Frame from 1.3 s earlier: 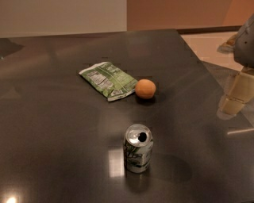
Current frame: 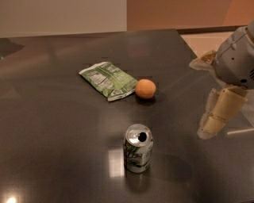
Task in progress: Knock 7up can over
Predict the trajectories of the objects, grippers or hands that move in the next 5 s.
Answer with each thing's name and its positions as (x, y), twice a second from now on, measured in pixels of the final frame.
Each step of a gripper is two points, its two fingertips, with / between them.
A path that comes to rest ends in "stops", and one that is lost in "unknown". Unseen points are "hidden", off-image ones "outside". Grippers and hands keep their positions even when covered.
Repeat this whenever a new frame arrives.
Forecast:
green and silver 7up can: (138, 149) (138, 149) (138, 149) (138, 149) (138, 149) (138, 144) (148, 130) (163, 114) (174, 109) (178, 116) (178, 121)
robot gripper: (191, 65)/(203, 136) (169, 80)/(186, 157) (152, 94)/(171, 177) (140, 102)/(157, 187) (132, 112)/(143, 181) (131, 120)/(138, 162) (139, 111)/(146, 141) (152, 96)/(160, 124) (161, 94)/(173, 121) (165, 101)/(177, 127) (165, 107)/(177, 133)

